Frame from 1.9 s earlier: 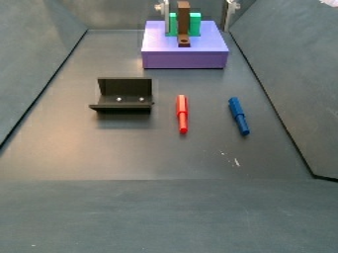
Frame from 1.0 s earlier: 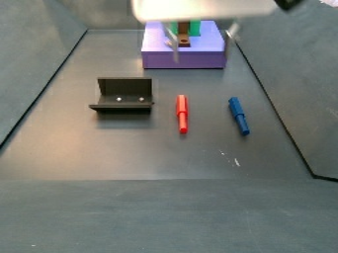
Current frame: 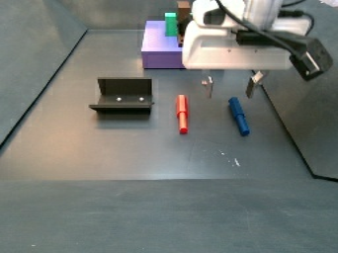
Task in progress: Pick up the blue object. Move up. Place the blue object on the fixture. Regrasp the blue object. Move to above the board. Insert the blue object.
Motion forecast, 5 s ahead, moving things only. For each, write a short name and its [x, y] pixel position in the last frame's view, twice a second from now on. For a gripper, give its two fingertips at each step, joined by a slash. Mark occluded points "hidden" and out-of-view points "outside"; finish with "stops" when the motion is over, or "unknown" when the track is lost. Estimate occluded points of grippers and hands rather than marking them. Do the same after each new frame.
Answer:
blue peg: [239, 116] [239, 116] [239, 116] [239, 116] [242, 117] [244, 119] [247, 119] [251, 111] [250, 100] [235, 98] [211, 92]
gripper: [207, 95]/[245, 96] [210, 101]/[247, 102] [218, 104]/[254, 105] [220, 106]/[255, 107] [230, 107]/[246, 107] [229, 109]/[245, 109] [230, 109]/[246, 109] [232, 99]/[249, 99] [235, 90]/[252, 90] [216, 88]/[234, 89] [197, 84]/[214, 86]

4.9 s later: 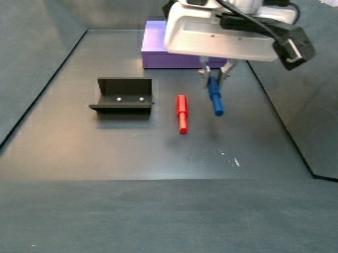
blue peg: [215, 95] [195, 82] [177, 74] [158, 67] [139, 62] [127, 63] [124, 75] [121, 80] stops
gripper: [200, 85]/[217, 87] [182, 73]/[200, 74] [166, 61]/[184, 61] [147, 51]/[166, 52] [129, 45]/[148, 47] [116, 41]/[135, 44] [115, 54]/[133, 56] [112, 60]/[129, 62] [109, 63]/[127, 65] stops

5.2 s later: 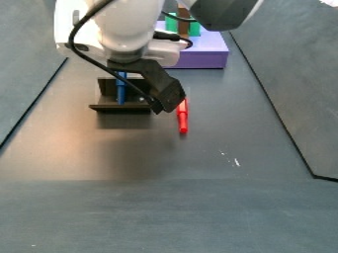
gripper: [111, 64]/[128, 66] [111, 65]/[128, 68] [93, 53]/[132, 59] [80, 47]/[120, 55] [79, 52]/[121, 59] [88, 52]/[129, 57] [93, 47]/[134, 50] [93, 51]/[134, 55] [95, 56]/[135, 60] [96, 67]/[135, 70] [98, 67]/[136, 71]

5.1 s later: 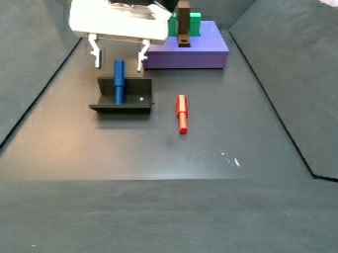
blue peg: [119, 81] [119, 81] [119, 81] [119, 81] [119, 81] [120, 81] [124, 81] [126, 81] [128, 79] [125, 61] [118, 17]
gripper: [99, 67]/[137, 71] [102, 72]/[139, 75] [103, 73]/[140, 76] [102, 72]/[140, 74] [102, 72]/[140, 74] [103, 73]/[141, 75] [115, 72]/[132, 73] [118, 73]/[135, 74] [120, 73]/[136, 74] [114, 46]/[133, 47] outside

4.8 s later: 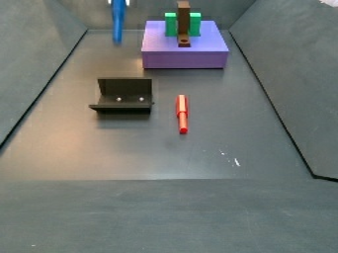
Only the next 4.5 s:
blue peg: [118, 17] hidden hidden hidden hidden hidden hidden [178, 2] [180, 7] [180, 10]
gripper: [106, 2]/[128, 4] outside outside outside outside outside outside outside outside outside

